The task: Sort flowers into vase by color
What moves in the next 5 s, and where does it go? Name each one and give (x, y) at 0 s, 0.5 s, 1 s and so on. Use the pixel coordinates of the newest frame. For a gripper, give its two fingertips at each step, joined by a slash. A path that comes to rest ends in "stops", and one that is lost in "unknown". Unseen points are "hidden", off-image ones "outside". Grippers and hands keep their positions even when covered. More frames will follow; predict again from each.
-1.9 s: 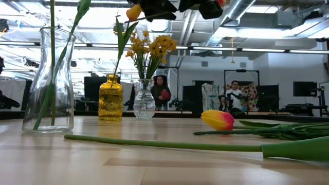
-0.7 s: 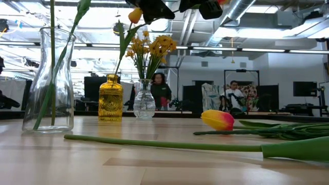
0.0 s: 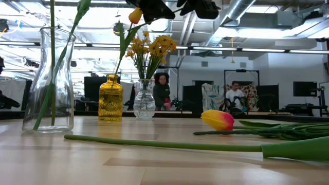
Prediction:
orange-yellow tulip: (182, 9) (162, 1) hidden hidden hidden (101, 2) (112, 5) (125, 11) (130, 15) (132, 17) (133, 17)
robot's left gripper: (173, 17)/(173, 17) outside outside outside outside (103, 8)/(103, 8) (114, 14)/(114, 14) (128, 16)/(128, 16) (133, 27)/(133, 27) stops
robot's right gripper: (182, 14)/(179, 6) outside (213, 11)/(213, 8) (217, 29)/(217, 26) (215, 36)/(216, 33) (211, 34)/(212, 31) stops

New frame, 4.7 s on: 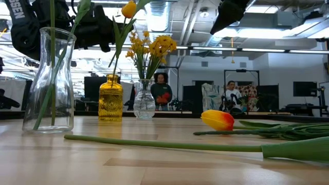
robot's left gripper: (133, 27)/(133, 27) (134, 24)/(134, 24) (136, 24)/(136, 24) (136, 23)/(136, 23) (136, 24)/(136, 24) (136, 23)/(136, 23) (136, 23)/(136, 23) (136, 24)/(136, 24) (134, 29)/(136, 25) (128, 23)/(131, 20) (115, 17)/(117, 13)
robot's right gripper: (211, 34)/(212, 31) (211, 34)/(212, 31) (203, 27)/(205, 25) outside outside/(149, 3) (137, 1)/(142, 5) (139, 5)/(139, 6) stops

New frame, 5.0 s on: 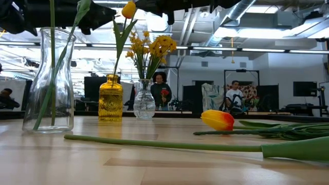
orange-yellow tulip: (135, 13) (133, 17) (132, 20) (131, 24) (130, 26) (126, 40) (123, 47) stops
robot's left gripper: (115, 17)/(117, 13) (115, 21)/(116, 17) (115, 21)/(116, 17) (115, 21)/(116, 17) (115, 22)/(116, 17) (115, 22)/(116, 17) (115, 22)/(116, 17) (114, 19)/(115, 15) (104, 16)/(105, 11) (104, 19)/(103, 14) (104, 18)/(103, 13)
robot's right gripper: (137, 6)/(138, 7) (137, 8)/(138, 9) (132, 18)/(132, 18) (132, 22)/(132, 23) (132, 23)/(133, 25) (131, 23)/(135, 29) (136, 30)/(141, 35) (166, 33)/(168, 37) (202, 39)/(203, 45) (213, 54)/(212, 61) (238, 92)/(233, 95)

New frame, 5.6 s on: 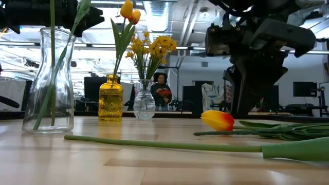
orange-yellow tulip: (251, 124) (250, 125) (250, 125) (246, 118) (225, 82) (204, 45) (185, 24) (168, 13) (153, 3) (143, 7) (134, 14)
robot's left gripper: (104, 19)/(103, 13) (104, 18)/(103, 13) (104, 19)/(103, 13) (104, 19)/(103, 13) (104, 19)/(103, 13) (104, 19)/(103, 13) (104, 19)/(103, 13) (105, 17)/(102, 11) (104, 12)/(102, 6) stops
robot's right gripper: (239, 115)/(234, 116) (239, 122)/(233, 122) (241, 145)/(237, 143) (238, 136)/(237, 135) (213, 105)/(213, 105) (189, 44)/(189, 44) (163, 5)/(164, 5) outside outside outside outside

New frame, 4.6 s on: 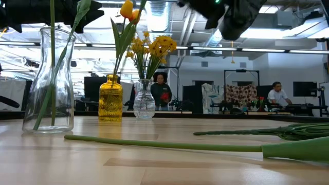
orange-yellow tulip: (119, 44) (117, 43) (117, 43) (115, 43) (113, 43) stops
orange-yellow tulip: (140, 8) (132, 15) (131, 16) (129, 17) (124, 20) (122, 27) (120, 36) (118, 41) (118, 43) stops
robot's right gripper: outside outside outside outside outside (125, 1)/(126, 2) (120, 10)/(124, 13) (113, 21)/(122, 25) (115, 36)/(124, 37) (117, 36)/(125, 36) (125, 38)/(132, 37)

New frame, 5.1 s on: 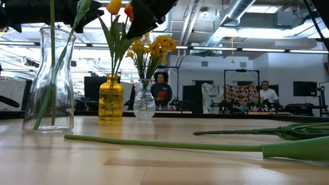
bunch of small yellow flowers: (301, 132) (301, 132) (301, 132) (301, 132) (301, 132) (303, 131) (308, 130) (314, 130) (289, 95) (227, 59) (194, 25)
robot's left gripper: (104, 12)/(102, 6) outside (95, 6)/outside (95, 6)/outside (95, 6)/outside (95, 6)/outside (95, 6)/outside (95, 6)/outside (95, 6)/outside outside outside
robot's right gripper: (129, 38)/(134, 37) (157, 42)/(159, 41) (194, 33)/(195, 41) (255, 39)/(250, 48) (326, 85)/(307, 86) outside outside outside (314, 94)/(312, 93) (231, 64)/(229, 63) (196, 24)/(195, 22)

